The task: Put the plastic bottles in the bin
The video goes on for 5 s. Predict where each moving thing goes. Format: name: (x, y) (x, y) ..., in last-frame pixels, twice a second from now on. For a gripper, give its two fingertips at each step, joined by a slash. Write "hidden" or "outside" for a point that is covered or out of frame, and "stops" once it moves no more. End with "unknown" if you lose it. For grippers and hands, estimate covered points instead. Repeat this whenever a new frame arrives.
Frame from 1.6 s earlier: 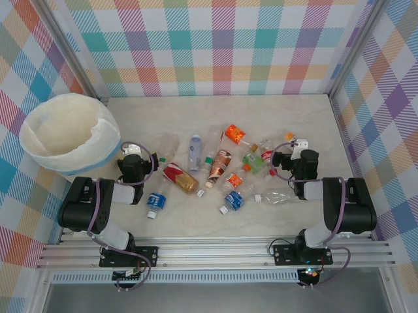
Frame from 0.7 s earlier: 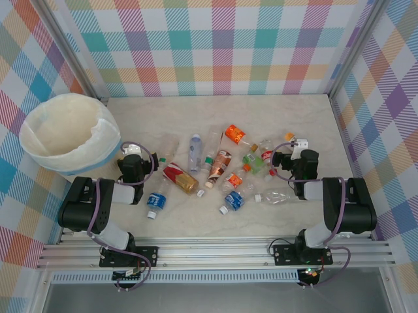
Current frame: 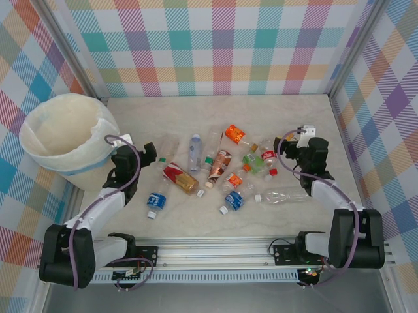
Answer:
small clear bottle with yellow cap: (298, 146) (298, 146) (298, 146) (299, 145) (273, 132) (241, 136) (216, 140) (207, 138) (198, 135) (122, 99) hidden
robot's left gripper: (125, 152)/(148, 145) (138, 163)/(156, 152) (141, 170)/(158, 158) (141, 171)/(157, 157) (179, 162)/(193, 153) (207, 140)/(219, 133) (207, 135)/(223, 131) (211, 139)/(223, 136) (204, 135)/(215, 132) (123, 96)/(139, 91) (36, 100)/(52, 89)
robot's right gripper: (279, 137)/(301, 138) (290, 135)/(311, 134) (287, 151)/(304, 145) (293, 150)/(305, 146) (265, 137)/(277, 134) (225, 151)/(233, 147) (212, 156)/(218, 153) (208, 156)/(214, 152) (207, 155)/(214, 148) (223, 147)/(241, 138) (228, 143)/(248, 136)

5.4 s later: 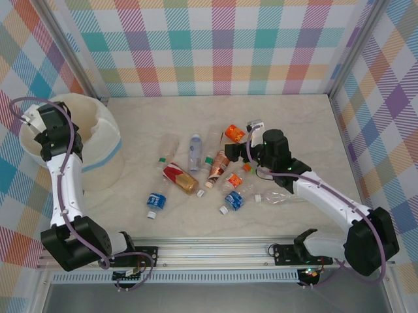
clear unlabelled bottle with white cap: (285, 195) (285, 195) (285, 195) (285, 195) (285, 195) (285, 198) (285, 198) (276, 186) (256, 173) (238, 158) (231, 156)
robot's left gripper: (44, 135)/(56, 123) (56, 146)/(71, 128) (62, 133)/(79, 112) (108, 113)/(122, 98) (124, 122)/(140, 114) (138, 133)/(152, 126) (168, 140)/(180, 134) (182, 140)/(195, 136) (207, 149)/(221, 150) (223, 159)/(239, 164) (232, 160)/(241, 164)
robot's right gripper: (226, 145)/(246, 139) (226, 144)/(246, 140) (241, 154)/(263, 156) (287, 176)/(304, 193) (294, 182)/(305, 203) (295, 186)/(302, 204) (295, 183)/(302, 194) (281, 163)/(288, 169) (249, 152)/(256, 154) (235, 132)/(242, 134) (227, 133)/(234, 134)

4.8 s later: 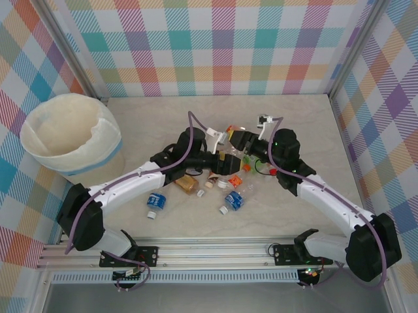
clear unlabelled bottle with white cap: (233, 157) (228, 155) (218, 151) (206, 148) (162, 131) (110, 110) (57, 89) hidden hidden hidden hidden
robot's left gripper: (231, 159)/(242, 164) (231, 158)/(240, 162) (218, 154)/(228, 156) (205, 150)/(216, 152) (186, 127)/(199, 130) (132, 100)/(149, 101) (55, 102)/(73, 95) (54, 116)/(67, 107) (81, 132)/(91, 121) (91, 132)/(103, 118) (92, 130)/(107, 113)
robot's right gripper: (228, 133)/(235, 134) (226, 132)/(235, 134) (235, 132)/(252, 134) (253, 147)/(272, 157) (253, 147)/(272, 157) (252, 143)/(271, 152) (252, 144)/(272, 152) (253, 142)/(273, 150) (253, 145)/(273, 152) (253, 149)/(273, 156) (253, 154)/(274, 160)

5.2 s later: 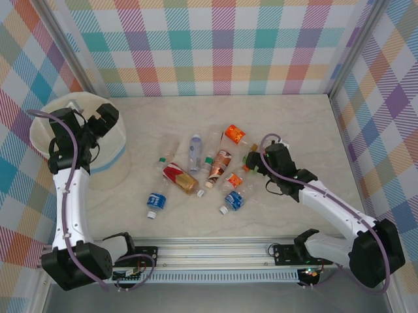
blue-label water bottle: (238, 198) (237, 198) (237, 198) (237, 196) (233, 183) (226, 165) (223, 161) (219, 158) (193, 141) (161, 137) (130, 138)
robot's left gripper: (97, 126)/(113, 110) (114, 124)/(128, 112) (135, 136)/(148, 128) (189, 143)/(204, 145) (210, 154)/(227, 157) (217, 164)/(235, 174) (219, 165)/(233, 174) (217, 161)/(229, 168) (189, 144)/(204, 149) (108, 111)/(127, 107) (55, 127)/(71, 115)
robot's right gripper: (252, 157)/(273, 164) (240, 174)/(259, 185) (244, 182)/(258, 196) (242, 185)/(253, 195) (237, 166)/(249, 172) (229, 143)/(240, 146) (224, 143)/(235, 146) (220, 141)/(236, 143) (235, 137)/(254, 144) (234, 140)/(254, 148) (230, 140)/(251, 146)

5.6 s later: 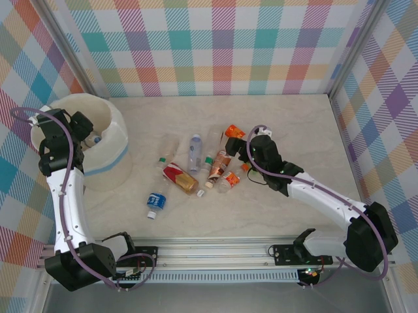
green-label bottle: (256, 165) (256, 165) (256, 165) (256, 165) (256, 165) (255, 165) (252, 164) (238, 162) (214, 162) (208, 156) (205, 158)
robot's left gripper: (58, 137)/(77, 120) (66, 132)/(86, 114) (90, 121)/(109, 106) (138, 114)/(156, 110) (170, 126)/(188, 124) (181, 135)/(199, 136) (178, 134)/(197, 134) (184, 138)/(201, 135) (196, 144)/(211, 139) (198, 147)/(211, 143) (199, 146)/(209, 143)
robot's right gripper: (231, 141)/(251, 147) (233, 149)/(255, 153) (248, 159)/(271, 160) (250, 171)/(269, 169) (247, 174)/(264, 173) (249, 174)/(262, 174) (250, 179)/(261, 179) (233, 168)/(244, 166) (212, 172)/(222, 168) (200, 163)/(208, 158) (195, 165)/(206, 158)

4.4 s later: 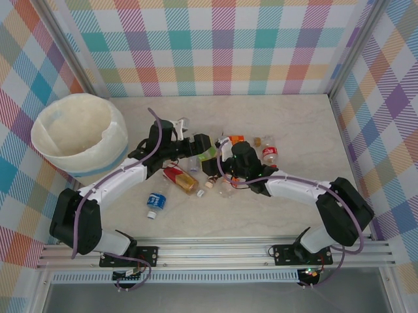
green-label bottle: (209, 156) (205, 156) (204, 164) (203, 171) (203, 187) (204, 198) stops
blue-label water bottle: (158, 197) (158, 197) (156, 197) (153, 197) (150, 196) (147, 196) (150, 196) (157, 196) (145, 161) (115, 133) (81, 124)
red and gold bottle: (182, 179) (182, 179) (182, 180) (182, 180) (180, 180) (172, 185) (182, 184) stops
robot's left gripper: (197, 147)/(211, 142) (199, 146)/(209, 143) (191, 143)/(202, 141) (180, 137)/(195, 136) (171, 155)/(192, 149) (144, 176)/(166, 165) (138, 196)/(158, 184) (148, 198)/(164, 191) (150, 173)/(162, 168) (101, 119)/(117, 112) (53, 121)/(68, 109)
robot's right gripper: (202, 162)/(210, 158) (197, 165)/(207, 159) (193, 165)/(208, 154) (204, 160)/(223, 150) (202, 169)/(220, 159) (201, 182)/(216, 172) (203, 174)/(220, 164) (204, 168)/(222, 159) (206, 159)/(226, 150) (207, 156)/(227, 147) (208, 155)/(228, 147)

